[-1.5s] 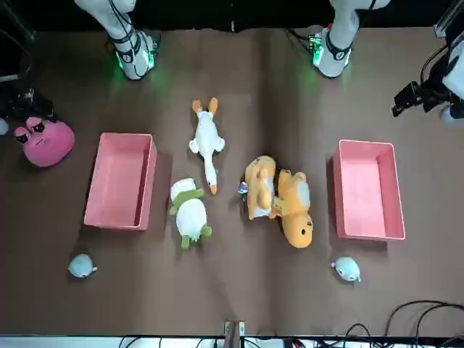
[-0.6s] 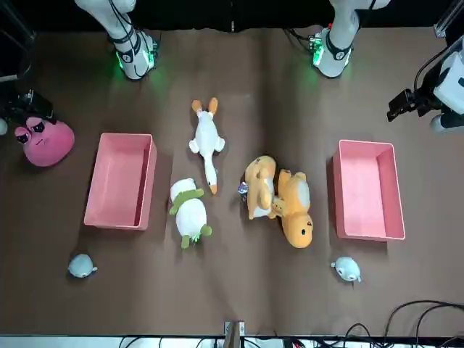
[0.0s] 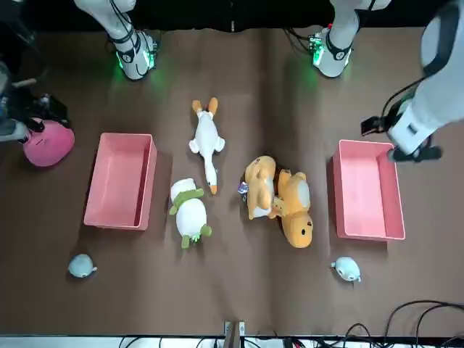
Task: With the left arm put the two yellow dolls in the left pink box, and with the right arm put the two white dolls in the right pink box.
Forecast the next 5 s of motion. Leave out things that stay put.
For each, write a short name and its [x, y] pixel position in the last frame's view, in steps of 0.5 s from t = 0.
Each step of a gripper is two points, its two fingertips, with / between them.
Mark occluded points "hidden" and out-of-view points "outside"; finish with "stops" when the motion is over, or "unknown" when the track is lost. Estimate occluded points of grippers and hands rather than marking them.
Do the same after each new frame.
white and green plush doll: [189, 212] [189, 212] [189, 212] [189, 212] [190, 212] [190, 213] [174, 210] [145, 197] [135, 185] [125, 172] [121, 168]
yellow plush doll with blue tag: [260, 187] [260, 187] [260, 187] [260, 187] [259, 187] [259, 187] [262, 185] [279, 175] [316, 162] [354, 149] [366, 151]
yellow plush doll with yellow tag: [294, 207] [294, 207] [294, 207] [294, 207] [294, 207] [294, 207] [295, 208] [297, 206] [298, 198] [299, 189] [299, 186]
left gripper: [69, 129]/[71, 121] [110, 157]/[117, 145] [152, 184]/[162, 169] [180, 204]/[194, 186] [182, 206]/[196, 190] [183, 207]/[196, 193] [169, 199]/[178, 191] [140, 187]/[148, 177] [129, 177]/[136, 167] [118, 167]/[124, 157] [129, 155]/[137, 143]
right gripper: [364, 136]/[362, 128] [324, 161]/[330, 156] [284, 187]/[298, 185] [255, 203]/[276, 203] [251, 199]/[273, 201] [250, 197]/[269, 200] [258, 194]/[270, 196] [280, 187]/[290, 188] [323, 182]/[329, 178] [366, 177]/[367, 169] [380, 180]/[380, 170]

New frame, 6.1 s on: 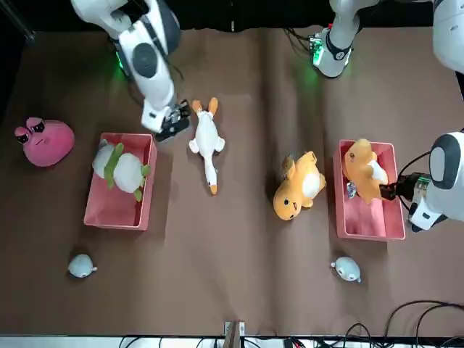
white plush goose: [207, 141] [207, 141] [207, 141] [205, 143] [181, 151] [127, 179] [117, 189] [123, 187] [123, 189] [125, 189] [129, 188]
yellow plush doll with yellow tag: [299, 186] [299, 186] [299, 186] [299, 186] [299, 186] [299, 186] [299, 188] [307, 178] [326, 156] [362, 163] [374, 182]
left gripper: [176, 125]/[190, 110] [197, 130]/[216, 123] [199, 139]/[218, 134] [201, 140]/[212, 137] [178, 149]/[188, 145] [120, 179]/[128, 172] [110, 188]/[118, 179] [115, 187]/[123, 178] [116, 197]/[124, 180] [116, 198]/[116, 181] [90, 179]/[91, 166]
right gripper: [379, 194]/[379, 185] [354, 192]/[354, 180] [309, 197]/[313, 188] [283, 197]/[304, 208] [281, 189]/[302, 203] [281, 190]/[299, 202] [286, 192]/[297, 200] [292, 187]/[303, 193] [307, 170]/[318, 176] [346, 168]/[356, 174] [354, 181]/[364, 189]

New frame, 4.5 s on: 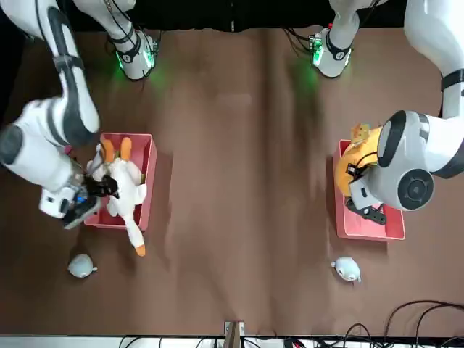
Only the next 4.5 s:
yellow plush doll with yellow tag: [365, 163] [375, 183] [378, 198] [374, 201] [370, 202] stops
left gripper: [116, 198]/[116, 181] [88, 178]/[89, 165] [69, 146]/[70, 137] [62, 135]/[64, 127] [58, 128]/[60, 120] stops
right gripper: [349, 167]/[358, 174] [355, 182]/[364, 190] [355, 190]/[365, 199] [352, 190]/[365, 204] [351, 187]/[367, 207] [367, 173]/[380, 190] [384, 145]/[389, 157] [390, 131]/[393, 135] [396, 116]/[396, 114] [401, 104]/[399, 96]

